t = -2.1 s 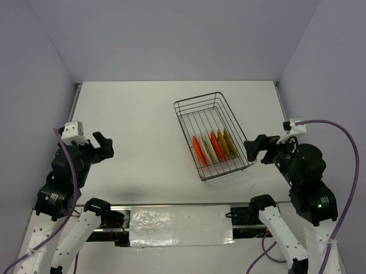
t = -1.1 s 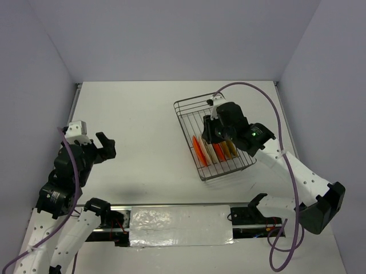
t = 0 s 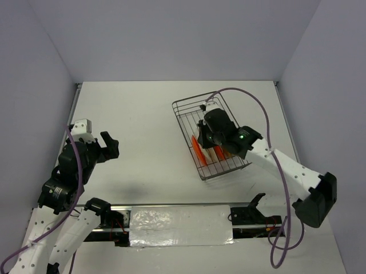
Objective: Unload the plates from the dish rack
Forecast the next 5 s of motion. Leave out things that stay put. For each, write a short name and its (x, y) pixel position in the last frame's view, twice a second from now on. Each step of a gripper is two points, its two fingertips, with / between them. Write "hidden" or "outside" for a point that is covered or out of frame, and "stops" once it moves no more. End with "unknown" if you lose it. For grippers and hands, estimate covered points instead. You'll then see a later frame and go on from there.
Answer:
cream plate with dark patch: (203, 146) (174, 123) (153, 134) (155, 142) (155, 142) (155, 142) (155, 142) (155, 142) (155, 142) (155, 142) hidden
cream plate with dark patch: (211, 148) (212, 148) (211, 148) (211, 148) (211, 148) (211, 148) (211, 139) (196, 121) (153, 125) (156, 138) (157, 139)
robot's left gripper: (96, 144)/(118, 140) (87, 147)/(109, 140) (67, 157)/(87, 143) (68, 156)/(89, 142) (84, 148)/(106, 139) (91, 147)/(113, 140) (92, 146)/(114, 140) (89, 147)/(111, 139) (79, 150)/(101, 140) (80, 149)/(103, 140) (134, 139)/(156, 137)
robot's right gripper: (199, 139)/(200, 139) (160, 114)/(161, 114) (145, 143)/(148, 141) (144, 133)/(162, 122) (204, 132)/(210, 131) (206, 144)/(213, 142) (209, 142)/(210, 142) (194, 120)/(194, 120) (145, 128)/(146, 127) (137, 138)/(153, 127) (200, 119)/(222, 118)

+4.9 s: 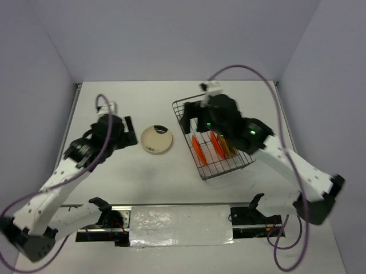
orange plate: (199, 151) (199, 151) (199, 151) (199, 146) (169, 130) (120, 124) (112, 144) (113, 152) stops
orange plate: (217, 145) (217, 145) (217, 145) (219, 144) (221, 143) (221, 143) (221, 143) (221, 143) (221, 143) (220, 138) (197, 121)
robot's left gripper: (114, 140)/(136, 135) (190, 137)/(211, 135) (191, 145)/(196, 144) (193, 141)/(196, 141) (169, 113)/(171, 112) (94, 133)/(96, 132) (97, 158)/(108, 143) (92, 149)/(105, 132) (99, 147)/(116, 136) (100, 148)/(118, 138) (119, 130)/(132, 120)
robot's right gripper: (179, 120)/(201, 115) (244, 136)/(266, 144) (250, 141)/(272, 149) (248, 141)/(270, 149) (245, 140)/(268, 147) (233, 142)/(255, 144) (221, 150)/(240, 149) (217, 147)/(229, 145) (215, 139)/(219, 139) (214, 133)/(215, 133) (191, 122)/(191, 122)

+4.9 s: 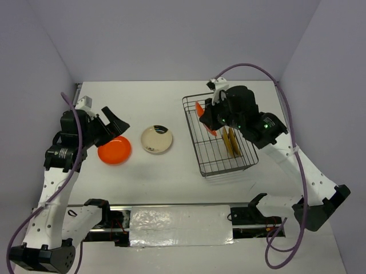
orange plate: (206, 119) (170, 130) (146, 133) (125, 139) (116, 145) stops
yellow patterned plate: (234, 141) (234, 141) (234, 141) hidden (234, 141) (234, 142) (233, 142) (219, 136) (192, 123) (175, 149) (170, 167)
robot's left gripper: (112, 134)/(128, 124) (123, 129)/(134, 117) (127, 132)/(127, 131) (107, 139)/(107, 139) (96, 158)/(105, 145) (96, 148)/(110, 134) (97, 147)/(115, 137) (98, 147)/(116, 139) (96, 148)/(113, 138) (78, 154)/(95, 139) (77, 154)/(95, 139)
robot's right gripper: (199, 118)/(200, 118) (162, 149)/(162, 148) (137, 147)/(137, 146) (169, 155)/(185, 137) (227, 138)/(250, 139) (231, 142)/(240, 142) (231, 139)/(234, 139) (231, 135)/(231, 135) (215, 109)/(215, 109) (162, 162)/(162, 162) (149, 172)/(164, 160)

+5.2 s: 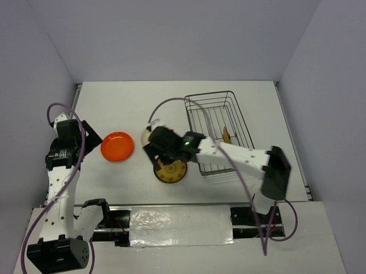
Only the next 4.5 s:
yellow patterned plate: (229, 142) (229, 142) (230, 142) (216, 140) (178, 148) (170, 167) stops
robot's left gripper: (79, 153)/(96, 139) (86, 151)/(104, 138) (88, 150)/(106, 138) (88, 150)/(106, 138) (77, 156)/(95, 141) (76, 157)/(94, 142) (79, 155)/(97, 141) (78, 149)/(99, 138) (71, 160)/(93, 149) (72, 160)/(95, 151)
robot's right gripper: (155, 162)/(172, 152) (223, 123)/(236, 123) (226, 137)/(226, 137) (224, 122)/(224, 122) (167, 154)/(167, 153) (152, 169)/(165, 158) (179, 152)/(200, 144) (244, 137)/(269, 140) (260, 144)/(284, 147) (263, 146)/(286, 149)

